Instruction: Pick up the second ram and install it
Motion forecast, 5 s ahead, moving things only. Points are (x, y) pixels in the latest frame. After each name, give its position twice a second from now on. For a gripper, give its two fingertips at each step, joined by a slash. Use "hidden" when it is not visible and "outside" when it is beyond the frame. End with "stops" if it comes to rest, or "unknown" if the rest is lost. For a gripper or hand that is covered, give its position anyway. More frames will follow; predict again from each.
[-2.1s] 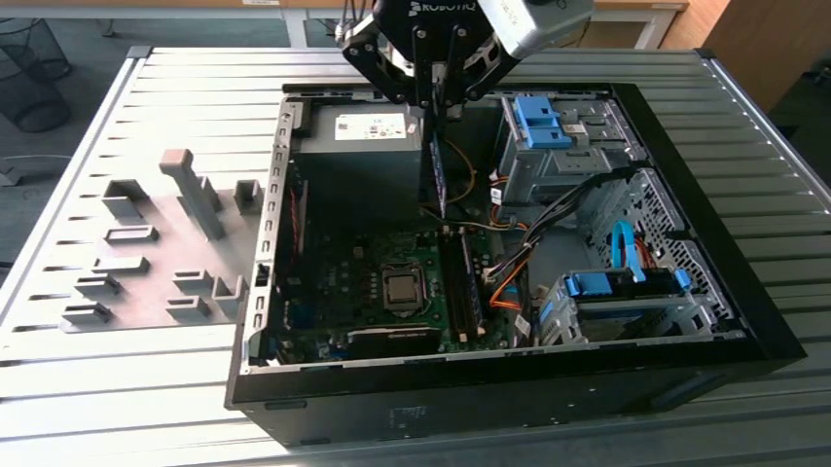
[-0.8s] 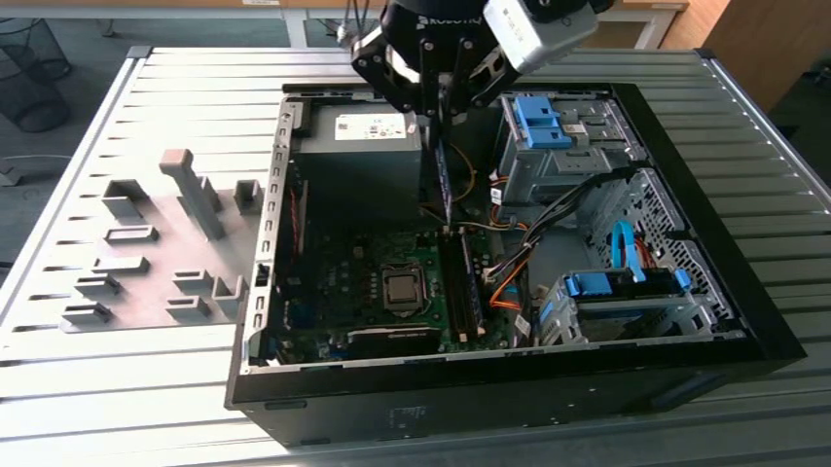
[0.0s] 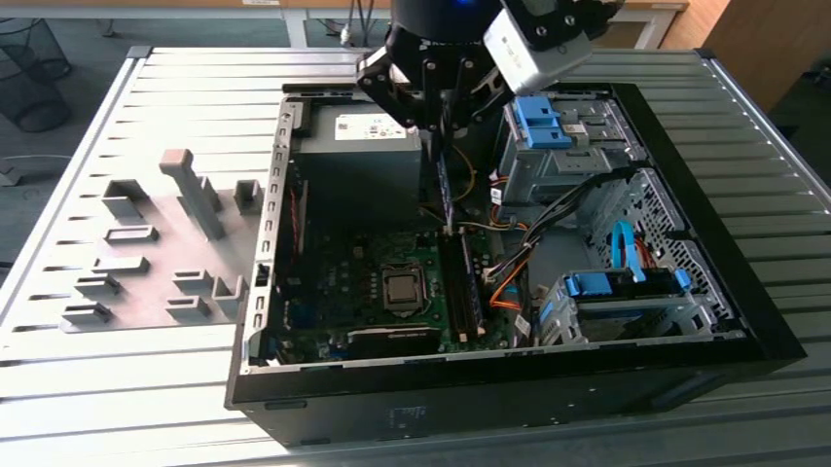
RAM stick: (444, 188) (443, 193) (443, 196) (444, 197) (446, 198) (448, 198) (449, 198) (449, 198) (449, 200) (449, 203) (449, 208)
gripper: (441, 163)/(437, 163) (441, 170)/(437, 170) (440, 175)/(436, 175) (440, 175)/(436, 175) (440, 175)/(436, 175) (443, 175)/(439, 175) (446, 175)/(442, 176) (446, 175)/(442, 176) (446, 175)/(442, 176) (447, 178)/(443, 178) (447, 184)/(443, 185)

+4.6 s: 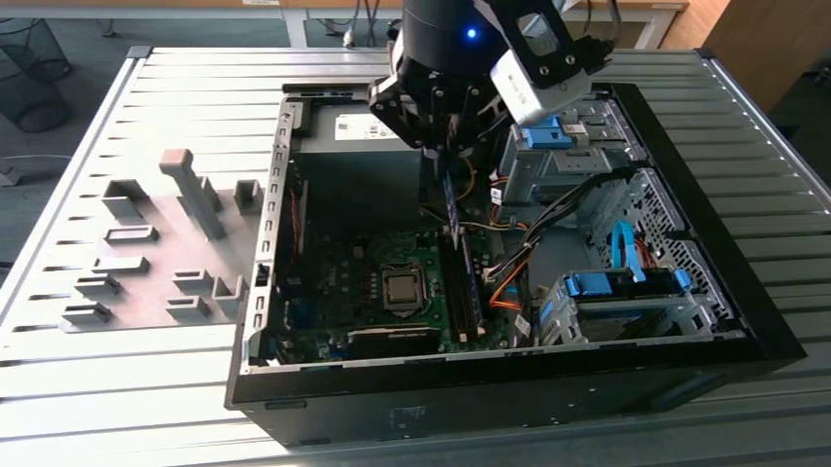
RAM stick: (449, 204) (449, 209) (449, 213) (449, 214) (448, 215) (448, 220) (447, 224) (447, 229) (447, 233) stops
gripper: (447, 179)/(443, 180) (446, 186)/(443, 186) (446, 192)/(442, 192) (446, 192)/(442, 192) (446, 192)/(442, 192) (445, 192)/(442, 193) (444, 198)/(440, 198) (443, 204)/(440, 205) (443, 210)/(439, 211) stops

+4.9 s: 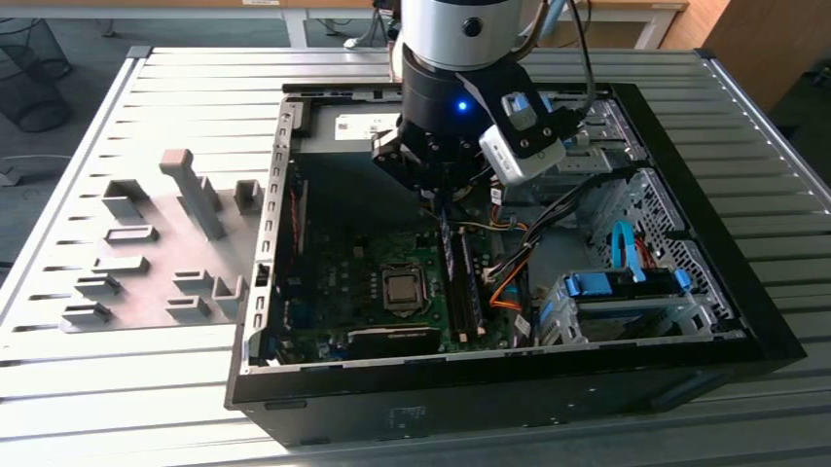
RAM stick: (447, 236) (447, 237) (448, 238) (448, 240) (448, 243) (448, 246) (448, 249) (448, 249) stops
gripper: (442, 214)/(439, 214) (442, 214)/(439, 214) (442, 214)/(438, 214) (442, 218)/(439, 218) (443, 223)/(440, 223) (443, 227)/(440, 228) (443, 227)/(440, 228) (443, 228)/(440, 228) (444, 229)/(440, 229) (444, 232)/(441, 233) (444, 236)/(440, 236)

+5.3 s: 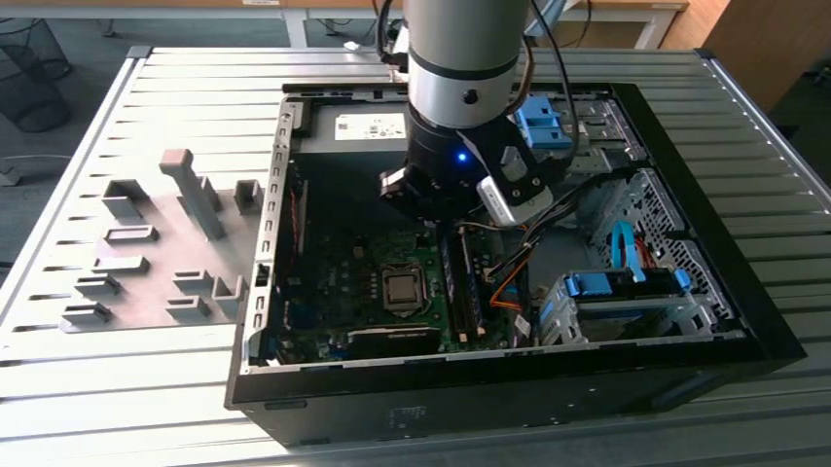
gripper: (443, 239)/(440, 239) (443, 240)/(439, 240) (443, 240)/(439, 241) (443, 241)/(440, 241) (445, 241)/(442, 241) (445, 241)/(442, 242) (445, 242)/(442, 242) (446, 242)/(442, 242) (449, 244)/(445, 244) (451, 250)/(448, 250) (452, 254)/(449, 255)

